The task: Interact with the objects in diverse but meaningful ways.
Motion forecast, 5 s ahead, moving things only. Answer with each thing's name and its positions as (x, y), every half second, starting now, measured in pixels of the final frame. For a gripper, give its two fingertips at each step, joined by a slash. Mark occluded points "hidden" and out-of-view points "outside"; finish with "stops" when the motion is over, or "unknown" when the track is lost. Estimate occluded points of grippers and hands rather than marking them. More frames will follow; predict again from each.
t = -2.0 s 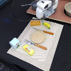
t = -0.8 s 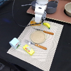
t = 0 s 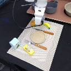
toy bread loaf: (35, 23) (35, 23) (35, 23) (35, 23) (35, 23) (37, 18) (38, 14) (35, 14) (33, 14) (28, 19) (23, 24)
gripper: (38, 23)/(38, 17) (37, 24)/(37, 18) (37, 25)/(36, 19) (38, 25)/(36, 19) (37, 24)/(36, 20) (40, 21)/(38, 17) (41, 12)/(39, 9) (39, 8)/(36, 6) (35, 12)/(32, 9) (31, 18)/(28, 15) (25, 25)/(23, 21)

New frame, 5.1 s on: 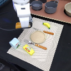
toy bread loaf: (23, 25) (22, 28) (23, 28) (24, 30) (24, 32) (24, 32) (24, 32) (24, 32) (26, 30) (30, 27) (35, 28)
gripper: (24, 26)/(23, 22) (23, 29)/(23, 24) (22, 29)/(25, 25) (21, 30)/(26, 27) (21, 32)/(26, 29) (21, 32)/(27, 30) (22, 32)/(27, 29) (22, 32)/(27, 29) (22, 31)/(27, 29) (26, 27)/(32, 26) (32, 27)/(38, 25)

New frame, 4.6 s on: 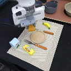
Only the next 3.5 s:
toy bread loaf: (31, 27) (36, 28) (40, 30) (40, 34) (39, 36) (39, 37) (39, 38) (39, 38)
gripper: (27, 27)/(33, 25) (33, 27)/(39, 25) (37, 30)/(43, 28) (37, 33)/(43, 31) (36, 35)/(41, 33) (36, 36)/(42, 35) (37, 36)/(43, 36) (37, 36)/(43, 36)

